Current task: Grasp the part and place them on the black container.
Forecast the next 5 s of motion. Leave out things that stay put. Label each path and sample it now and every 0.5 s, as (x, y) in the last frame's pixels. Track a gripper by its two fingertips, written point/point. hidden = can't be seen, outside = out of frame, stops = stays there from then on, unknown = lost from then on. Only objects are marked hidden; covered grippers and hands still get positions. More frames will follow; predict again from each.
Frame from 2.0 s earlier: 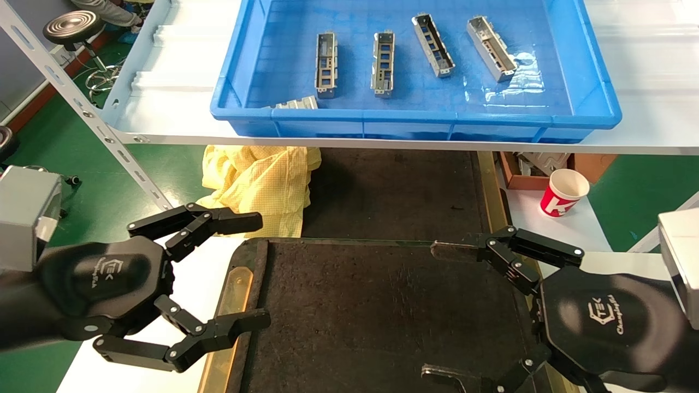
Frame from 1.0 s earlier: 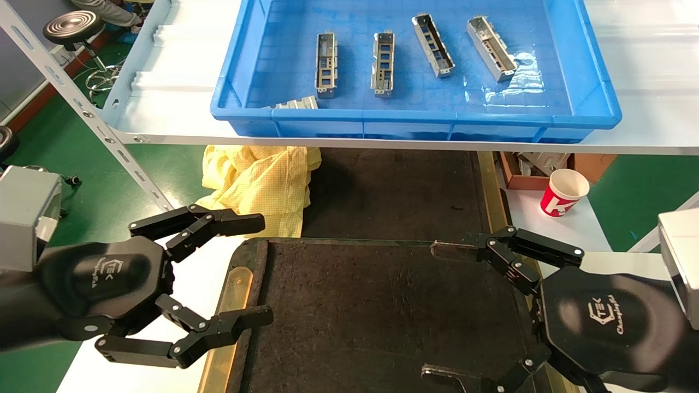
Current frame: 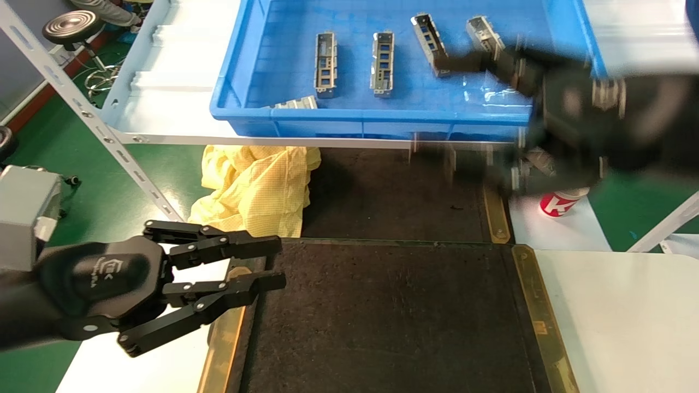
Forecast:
gray slotted metal part: (433, 45) (433, 45) (433, 45) (433, 45) (433, 45) (433, 45) (428, 27) (424, 10) (404, 30) (390, 142) (374, 237)
robot's left gripper: (253, 273)/(251, 239) (255, 260)/(255, 251) (255, 257)/(255, 253) (255, 257)/(255, 253) (255, 257)/(255, 253) (255, 257)/(255, 253) (255, 257)/(255, 253) (255, 257)/(255, 253) (255, 261)/(255, 250) (252, 276)/(250, 237) (243, 294)/(242, 225)
robot's right gripper: (426, 125)/(444, 61) (392, 3)/outside (402, 21)/outside (414, 51)/(450, 29) (416, 60)/(451, 39) (415, 61)/(445, 44) (422, 57)/(438, 47) (431, 29)/(439, 23) (427, 32)/(434, 23) (424, 139)/(426, 125) (395, 264)/(394, 249)

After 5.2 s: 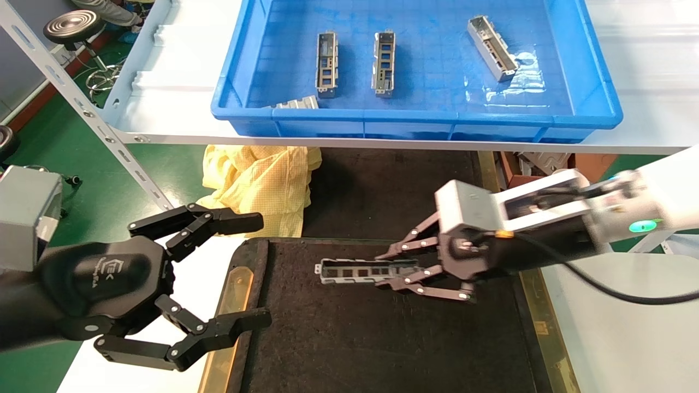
gray slotted metal part: (367, 271) (322, 284) (314, 278) (306, 273) (296, 279) (294, 290) stops
robot's right gripper: (380, 271)/(379, 258) (333, 285)/(334, 273) (307, 292)/(309, 281) (307, 285)/(309, 274) (303, 284)/(305, 274) (302, 299)/(304, 288) (299, 293)/(301, 280) (294, 288)/(297, 264) (294, 296)/(301, 252) (297, 299)/(311, 244) (326, 293)/(342, 233)

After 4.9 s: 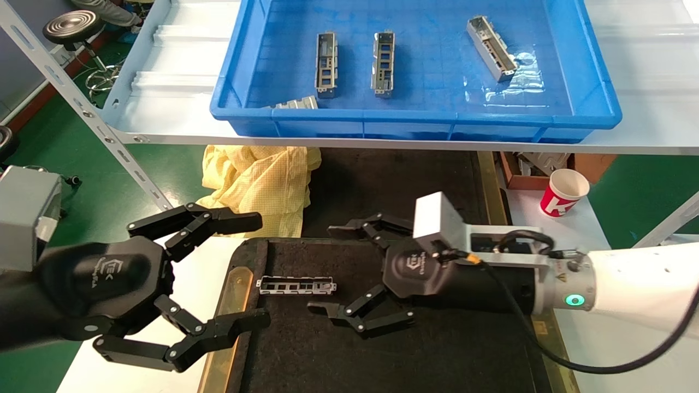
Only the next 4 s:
robot's right gripper: (318, 293)/(334, 235) (365, 298)/(379, 230) (426, 337)/(432, 247) (449, 364)/(451, 262) (444, 357)/(447, 258) stops

